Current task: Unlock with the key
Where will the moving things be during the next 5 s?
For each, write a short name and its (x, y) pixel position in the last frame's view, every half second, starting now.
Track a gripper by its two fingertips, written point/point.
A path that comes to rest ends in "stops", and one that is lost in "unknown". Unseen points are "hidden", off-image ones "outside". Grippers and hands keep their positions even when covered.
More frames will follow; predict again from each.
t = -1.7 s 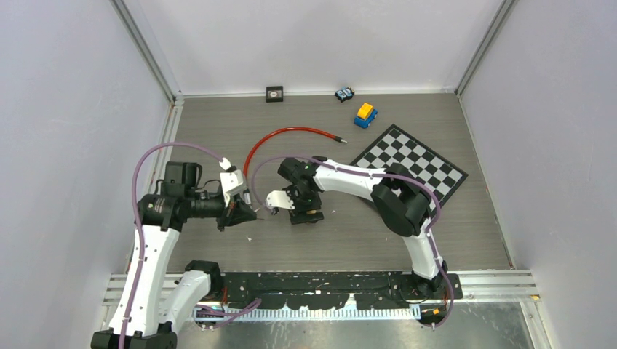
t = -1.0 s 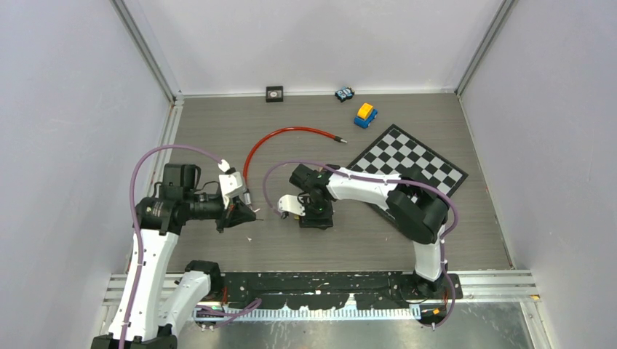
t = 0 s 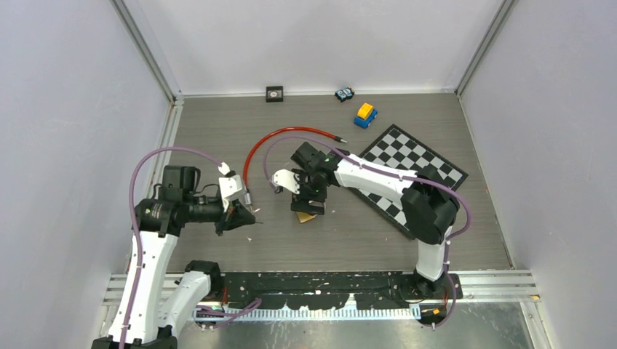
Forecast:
brass padlock: (309, 213) (309, 212) (311, 208) (311, 211) (317, 216) (322, 209) (325, 204) (326, 201) (325, 194) stops
small silver key: (257, 223) (257, 224) (256, 224) (256, 225) (257, 225) (264, 208) (275, 192) (285, 179) (289, 178) (293, 178) (297, 179)
robot's left gripper: (255, 219)/(255, 219) (255, 220)/(255, 220) (255, 220)/(255, 220) (254, 220)/(254, 221) (255, 221)/(255, 221) (261, 207)/(261, 208) (274, 184)/(274, 184) (283, 175)/(283, 175) (286, 174)/(286, 174) (290, 174)/(290, 174) (294, 175)/(294, 175)
robot's right gripper: (312, 214)/(311, 191) (309, 217)/(306, 194) (307, 224)/(303, 202) (307, 224)/(303, 205) (312, 225)/(311, 207) (316, 217)/(317, 198) (317, 209)/(317, 187) (322, 214)/(320, 191) (318, 204)/(319, 182) (317, 196)/(319, 174) (316, 196)/(319, 174)

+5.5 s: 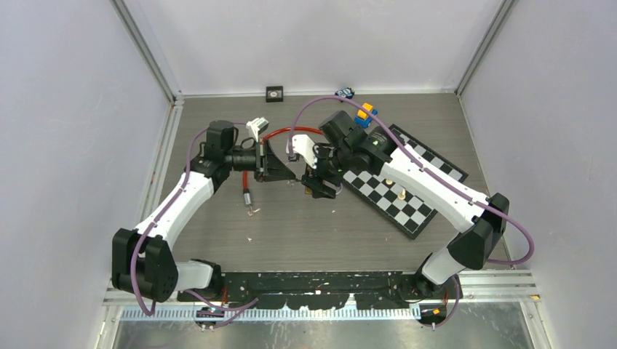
small silver key: (298, 179) (298, 179) (300, 180) (300, 178) (301, 178) (301, 179) (299, 178) (298, 177) (299, 176) (293, 174) (285, 175)
robot's left gripper: (295, 176)/(295, 176) (296, 176)/(296, 176) (298, 177)/(298, 176) (297, 174)/(297, 174) (298, 175)/(299, 175) (299, 174)/(299, 174) (296, 174)/(296, 174) (297, 173)/(297, 173) (297, 172)/(297, 172) (294, 171)/(294, 171) (282, 169)/(283, 169)

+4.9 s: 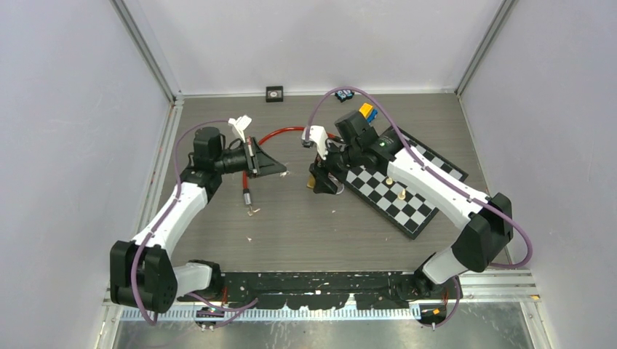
brass padlock: (324, 183) (324, 195) (324, 207) (323, 213) stops
small silver key: (286, 173) (281, 181) (275, 186) (270, 186) (268, 185) stops
robot's left gripper: (286, 168)/(286, 168) (276, 177)/(276, 177) (273, 180)/(273, 180) (266, 180)/(266, 181) stops
robot's right gripper: (315, 190)/(321, 172) (321, 208)/(327, 190) (319, 215)/(324, 197) (318, 222)/(320, 204) stops

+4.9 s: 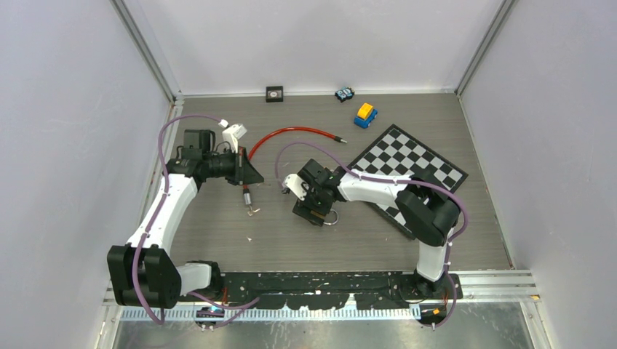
brass padlock: (321, 215) (324, 212) (326, 207) (323, 192) (326, 178) (320, 173) (294, 192) (287, 196) stops
robot's right gripper: (314, 223)/(321, 204) (315, 221)/(322, 204) (319, 214)/(326, 196) (314, 195)/(318, 174) (320, 182)/(325, 159) (313, 174)/(318, 152) (287, 198)/(286, 172) (284, 195)/(284, 170) stops

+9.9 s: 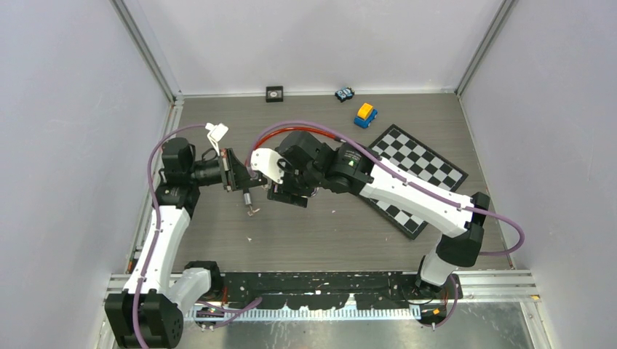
brass padlock: (294, 191) (295, 191) (294, 190) (291, 189) (289, 187) (287, 185) (286, 182) (286, 180) (285, 178) stops
small silver key: (264, 185) (265, 185) (264, 183) (263, 180) (261, 176) (259, 173) (259, 170) stops
robot's left gripper: (267, 180)/(267, 180) (267, 179)/(267, 179) (267, 176)/(267, 176) (264, 173)/(264, 173) (262, 169)/(262, 169) (259, 163)/(259, 164) stops
robot's right gripper: (287, 197)/(290, 172) (287, 201)/(289, 175) (287, 200)/(288, 174) (285, 197)/(287, 172) (282, 197)/(284, 171) (279, 192)/(283, 167) (278, 189)/(283, 164) (277, 187)/(283, 162) stops

